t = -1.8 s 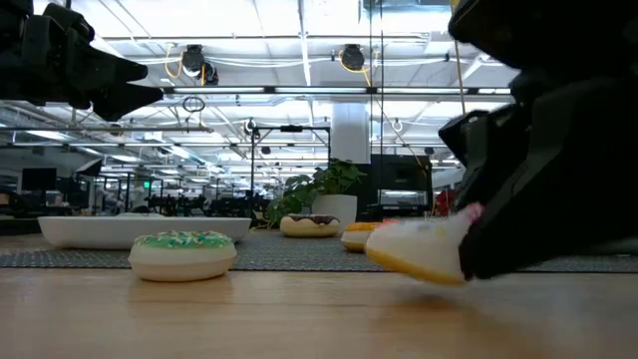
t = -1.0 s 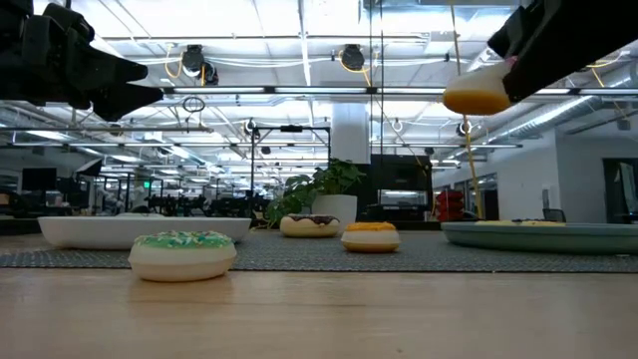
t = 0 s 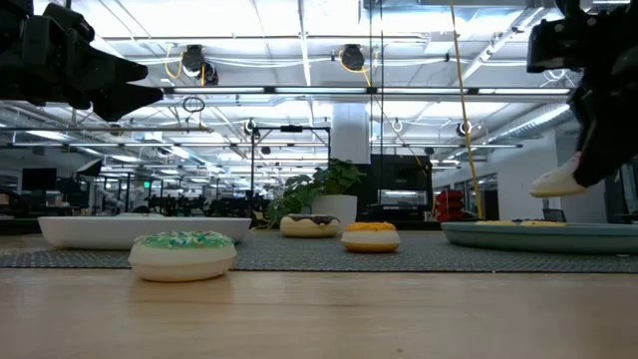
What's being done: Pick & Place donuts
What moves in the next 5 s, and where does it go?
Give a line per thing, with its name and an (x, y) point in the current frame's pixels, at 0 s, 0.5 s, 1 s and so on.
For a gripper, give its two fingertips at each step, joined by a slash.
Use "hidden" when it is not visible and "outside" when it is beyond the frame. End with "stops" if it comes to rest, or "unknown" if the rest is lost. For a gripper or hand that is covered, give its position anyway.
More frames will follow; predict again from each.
pink frosted donut: (559, 178) (589, 185) (601, 203) (613, 221) (618, 229) stops
robot's right gripper: (571, 153)/(569, 153) (599, 159)/(599, 158) (626, 207)/(627, 204) (626, 211)/(628, 206) (621, 186)/(625, 185) (598, 127)/(598, 141) (635, 104)/(603, 120) (543, 101)/(524, 110) (545, 41)/(519, 62) (554, 33)/(525, 55) (538, 63)/(515, 81)

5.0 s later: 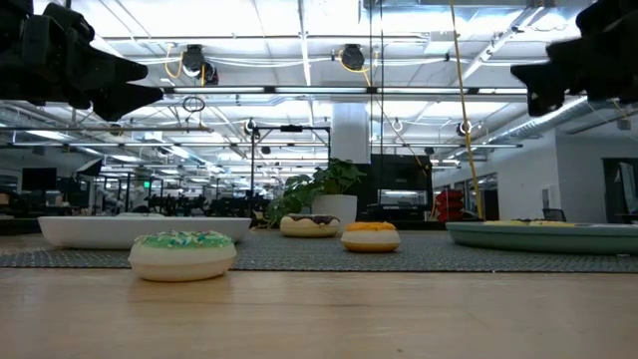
robot's left gripper: (167, 94)/(152, 71) (167, 94)/(152, 71) (167, 94)/(152, 71) (167, 90)/(155, 48) (177, 136)/(174, 101) (259, 134)/(251, 114) (345, 190)/(350, 180) (359, 228)/(373, 234) (357, 230)/(376, 232) (370, 246)/(391, 253) (371, 249)/(387, 256)

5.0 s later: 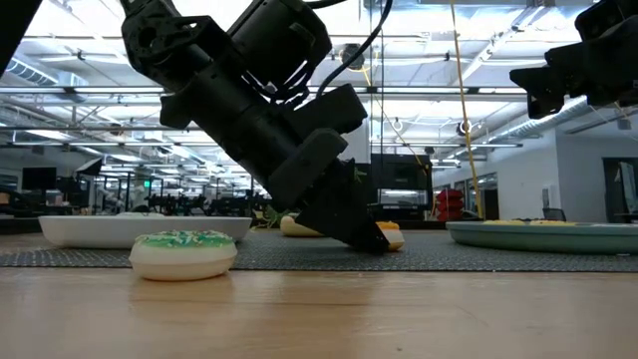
orange frosted donut: (375, 237) (414, 179) (452, 134) (483, 144) (488, 168) (487, 195) (486, 223) (485, 228) stops
robot's left gripper: (371, 249)/(387, 256) (397, 218)/(411, 217) (445, 135)/(461, 126) (475, 146)/(492, 136) (511, 207)/(533, 207) (478, 223)/(499, 223) (474, 227)/(506, 226) (476, 205)/(511, 204) (450, 176)/(472, 177) (371, 220)/(371, 223) (273, 246)/(238, 236)

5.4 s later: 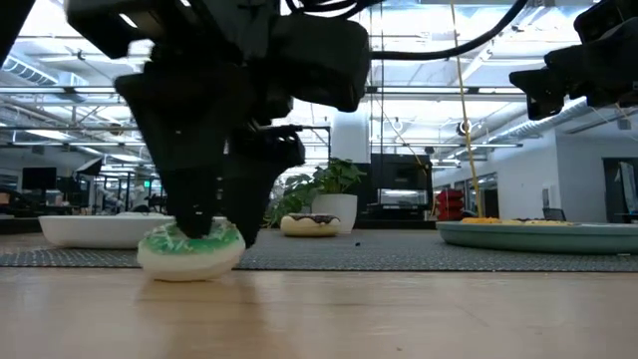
green sprinkled donut: (190, 251) (196, 254) (199, 255) (206, 253) (210, 252) (210, 253) (212, 252) (218, 253) (220, 253) (239, 251) (279, 237)
robot's left gripper: (237, 250)/(189, 239) (235, 248)/(196, 239) (206, 248)/(161, 235) (214, 245)/(164, 251) (227, 246)/(180, 260) (227, 249)/(185, 258) (211, 249)/(163, 253) (222, 249)/(178, 261) (228, 248)/(185, 261) (240, 247)/(209, 258) (283, 235)/(270, 239)

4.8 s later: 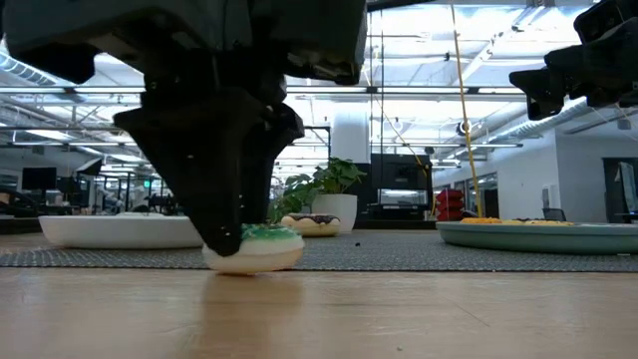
green sprinkled donut: (253, 249) (339, 194) (435, 130) (470, 111) (466, 116) (462, 120) (458, 124) (455, 128) stops
robot's left gripper: (258, 246)/(238, 254) (341, 196)/(335, 195) (444, 129)/(450, 130) (461, 111)/(472, 109) (456, 119)/(468, 115) (451, 126)/(462, 122) stops
robot's right gripper: (538, 73)/(514, 89) (538, 73)/(514, 89) (538, 73)/(514, 89) (537, 64)/(513, 82) (507, 101)/(497, 111) (493, 116)/(481, 129) (474, 111)/(462, 122) (469, 102)/(458, 114) (463, 105)/(453, 116) (461, 106)/(454, 113) (458, 109)/(456, 110)

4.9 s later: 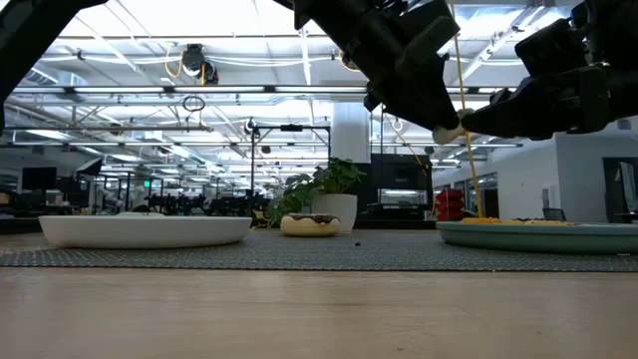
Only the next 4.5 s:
green sprinkled donut: (454, 127) (454, 126) (469, 130) (494, 141) (516, 170) (532, 189) (528, 171) (527, 163) (529, 163) (535, 168)
robot's left gripper: (448, 129)/(459, 125) (451, 128)/(462, 124) (434, 114)/(460, 108) (425, 42)/(448, 15) (423, 44)/(446, 18) outside (320, 25)/outside (211, 77)/(209, 52) (179, 115)/(174, 93) (174, 135)/(174, 119)
robot's right gripper: (459, 108)/(456, 111) (458, 108)/(457, 109) (461, 103)/(460, 104) (504, 119)/(501, 120) (538, 152)/(535, 153) (534, 154)/(531, 156) (530, 137)/(526, 139) (529, 131)/(525, 133) (530, 130)/(527, 131) (541, 136)/(538, 138)

